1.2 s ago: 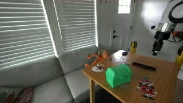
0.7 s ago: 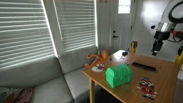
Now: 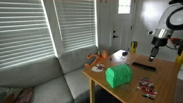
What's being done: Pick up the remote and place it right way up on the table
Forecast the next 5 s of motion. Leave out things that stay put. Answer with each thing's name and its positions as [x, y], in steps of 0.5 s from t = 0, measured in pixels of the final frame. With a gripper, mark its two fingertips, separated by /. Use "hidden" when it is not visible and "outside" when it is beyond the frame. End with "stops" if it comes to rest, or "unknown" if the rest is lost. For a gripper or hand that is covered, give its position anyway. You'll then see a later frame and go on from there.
black remote control: [144, 66] [144, 66] [144, 66] [144, 66] [144, 66] [144, 66] [144, 66] [144, 67] [144, 65] [144, 63] [141, 60]
gripper: [151, 58]/[150, 61] [152, 61]/[151, 63] [151, 63]/[149, 63] [146, 63]/[144, 63] [144, 65]/[142, 65] [144, 65]/[142, 65] [143, 66]/[142, 66] [143, 66]/[143, 67] [143, 67]/[143, 67] [143, 64]/[142, 65] [140, 61]/[139, 62]

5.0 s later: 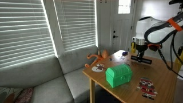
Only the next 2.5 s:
gripper: [140, 61]/[139, 62] [140, 59]/[138, 62] [139, 58]/[136, 62] [139, 54]/[134, 58] [141, 47]/[136, 50] [145, 45]/[140, 46]

